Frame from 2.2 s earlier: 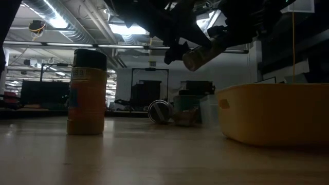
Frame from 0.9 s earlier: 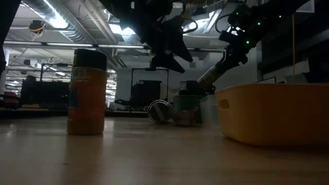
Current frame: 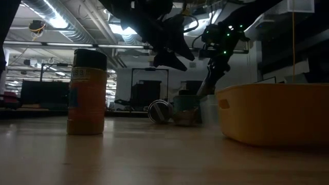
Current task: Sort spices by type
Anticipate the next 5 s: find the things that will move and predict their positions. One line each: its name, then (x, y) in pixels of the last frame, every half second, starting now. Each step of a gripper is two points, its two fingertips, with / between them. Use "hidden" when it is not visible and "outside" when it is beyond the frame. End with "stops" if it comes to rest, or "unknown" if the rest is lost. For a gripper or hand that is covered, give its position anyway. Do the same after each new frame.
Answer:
pale spice bottle with dark cap: (206, 88) (206, 92) (205, 95) (205, 95) (204, 96) hidden hidden hidden hidden hidden hidden
robot's left gripper: (187, 69)/(193, 61) (187, 70)/(193, 61) (187, 70)/(193, 61) (187, 70)/(193, 61) (187, 70)/(193, 61) (187, 70)/(193, 61) (185, 70)/(192, 60) (142, 53)/(151, 40) (64, 40)/(87, 30) outside outside
robot's right gripper: (208, 87)/(208, 85) (208, 97)/(206, 95) (207, 97)/(205, 95) (207, 97)/(205, 95) (205, 96)/(203, 93) (209, 96)/(208, 92) (212, 96)/(211, 91) (213, 91)/(213, 86) (216, 81)/(215, 77) stops

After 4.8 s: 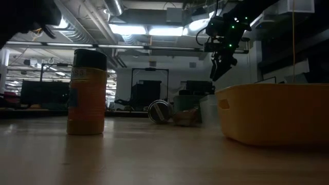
robot's left gripper: outside outside outside outside outside outside outside outside outside/(32, 121) stops

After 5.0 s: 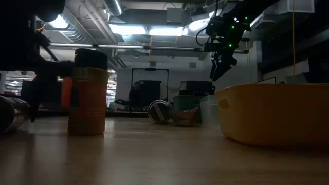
reddish-brown spice bottle: (7, 113) (17, 112) (32, 107) (52, 99) (73, 90) (104, 73) (125, 66) (148, 59) (174, 55) (187, 63) (191, 72)
robot's left gripper: outside/(30, 121) (15, 113)/(44, 111) (33, 106)/(58, 104) (55, 98)/(75, 96) (78, 83)/(94, 80) (107, 65)/(120, 62) (123, 57)/(134, 51) (142, 54)/(154, 48) (181, 44)/(192, 39) (190, 59)/(199, 55) (195, 70)/(203, 67)
robot's right gripper: (214, 80)/(212, 78) (214, 80)/(212, 78) (214, 80)/(212, 78) (214, 80)/(212, 78) (214, 80)/(212, 78) (214, 80)/(212, 78) (214, 80)/(212, 78) (214, 80)/(212, 78) (214, 80)/(212, 78) (214, 80)/(212, 78) (220, 67)/(214, 71)

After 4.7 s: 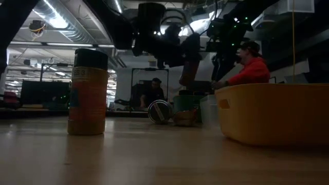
reddish-brown spice bottle: (191, 68) (191, 75) (192, 80) (191, 81) (190, 82) (190, 83) (190, 85) (190, 90) (189, 97) hidden hidden
robot's left gripper: (193, 62)/(202, 59) (196, 67)/(204, 65) (197, 69)/(204, 68) (196, 71)/(203, 70) (196, 73)/(203, 72) (196, 73)/(204, 72) (196, 74)/(204, 73) (195, 79)/(202, 79) (194, 82)/(201, 82) (192, 84)/(200, 84) (192, 78)/(201, 77)
robot's right gripper: (217, 80)/(214, 79) (218, 54)/(210, 62) (211, 72)/(204, 76) (209, 70)/(202, 74) (208, 71)/(201, 74) (207, 77)/(202, 78) (207, 72)/(201, 74) (203, 80)/(198, 81) (203, 81)/(197, 82) (202, 80)/(197, 81) (206, 86)/(201, 85)

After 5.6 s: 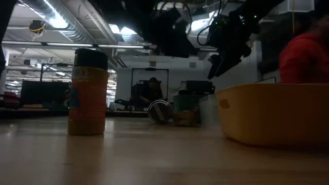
orange spice bottle with black cap: (88, 92) (88, 92) (88, 92) (88, 92) (88, 92) (89, 92) (92, 92) (103, 90) (132, 80) (161, 70) (182, 62)
robot's left gripper: (190, 56)/(197, 53) (161, 21)/(163, 7) (133, 20)/outside (86, 33)/(84, 10) (68, 61)/(55, 46) (76, 86)/(67, 81) (90, 89)/(82, 84) (104, 84)/(100, 78) (111, 80)/(110, 75) (146, 72)/(151, 65) (185, 43)/(192, 38)
robot's right gripper: (216, 75)/(209, 78) (223, 70)/(212, 75) (229, 66)/(214, 72) (233, 63)/(216, 70) (232, 63)/(215, 70) (232, 63)/(215, 69) (231, 62)/(214, 69) (231, 62)/(214, 69) (231, 63)/(214, 69) (234, 63)/(219, 67) (235, 28)/(225, 31)

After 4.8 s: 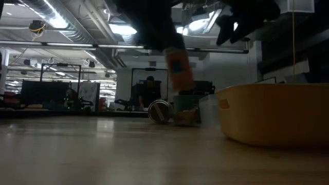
orange spice bottle with black cap: (178, 64) (189, 59) (196, 65) (199, 77) (201, 87) (201, 87) (201, 87) (201, 88) (199, 90) (196, 93) hidden
robot's left gripper: (176, 54)/(182, 48) (189, 44)/(195, 40) (197, 69)/(203, 66) (196, 84)/(203, 83) (194, 90)/(201, 89) (194, 90)/(201, 90) (193, 90)/(201, 90) (193, 90)/(201, 90) (194, 89)/(201, 90) (195, 86)/(202, 87) (193, 85)/(202, 86)
robot's right gripper: (231, 41)/(219, 44) (240, 18)/(230, 23) (234, 26)/(229, 30) (231, 35)/(227, 41) (220, 42)/(217, 47) (219, 44)/(215, 49) (219, 44)/(215, 49) (219, 44)/(216, 49) (219, 44)/(216, 49) (221, 47)/(218, 52) (221, 48)/(218, 54)

